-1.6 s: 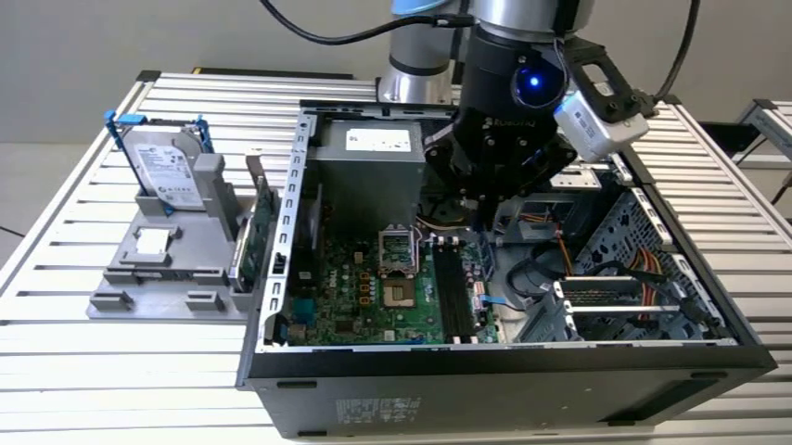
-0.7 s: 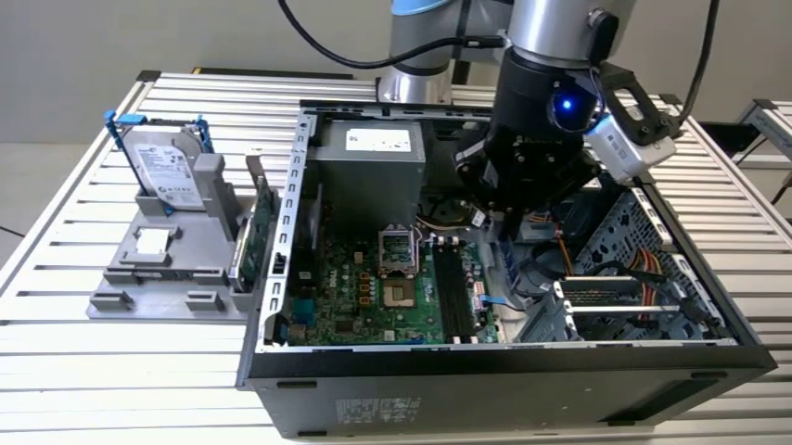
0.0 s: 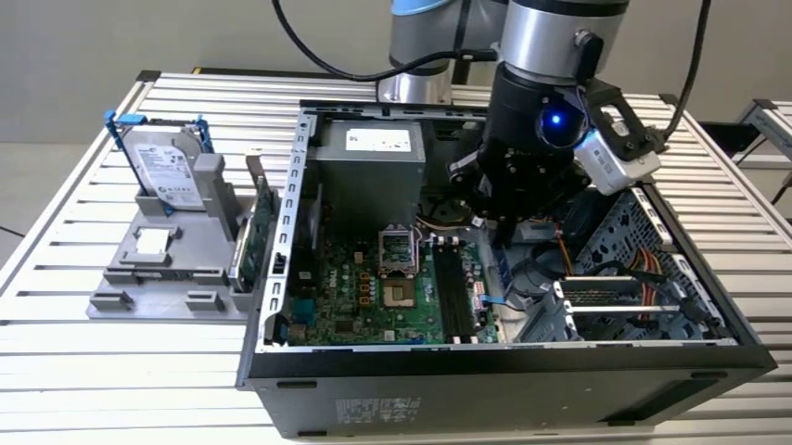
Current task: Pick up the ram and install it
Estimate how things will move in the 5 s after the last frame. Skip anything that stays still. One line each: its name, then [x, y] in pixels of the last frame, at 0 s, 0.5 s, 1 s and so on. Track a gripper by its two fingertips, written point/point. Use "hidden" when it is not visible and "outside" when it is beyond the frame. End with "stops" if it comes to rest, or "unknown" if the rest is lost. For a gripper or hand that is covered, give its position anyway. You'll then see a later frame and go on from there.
RAM stick: [502, 266] [497, 270] [490, 275] [483, 277] [479, 279] [479, 281] [478, 284] [478, 288] [477, 292] [476, 296] [475, 299]
gripper: [499, 242]/[499, 242] [494, 247]/[494, 247] [487, 252]/[487, 252] [480, 255]/[480, 255] [477, 254]/[477, 254] [477, 257]/[477, 257] [478, 262]/[478, 262] [478, 266]/[478, 266] [476, 271]/[476, 271] [475, 275]/[475, 275] [473, 279]/[473, 279]

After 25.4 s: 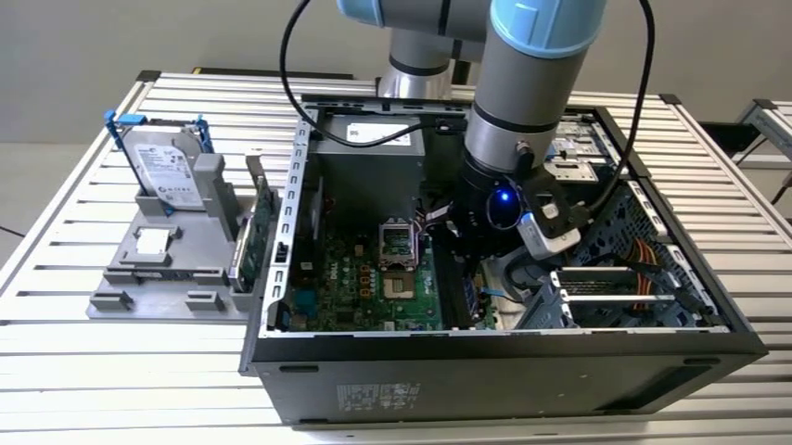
gripper: [467, 272]/[467, 272] [467, 272]/[467, 272] [468, 272]/[468, 272] [468, 272]/[468, 272] [468, 272]/[468, 272] [468, 273]/[468, 273] [467, 274]/[467, 274] [467, 276]/[467, 276] [467, 277]/[467, 277] [467, 278]/[467, 278] [502, 271]/[435, 271]

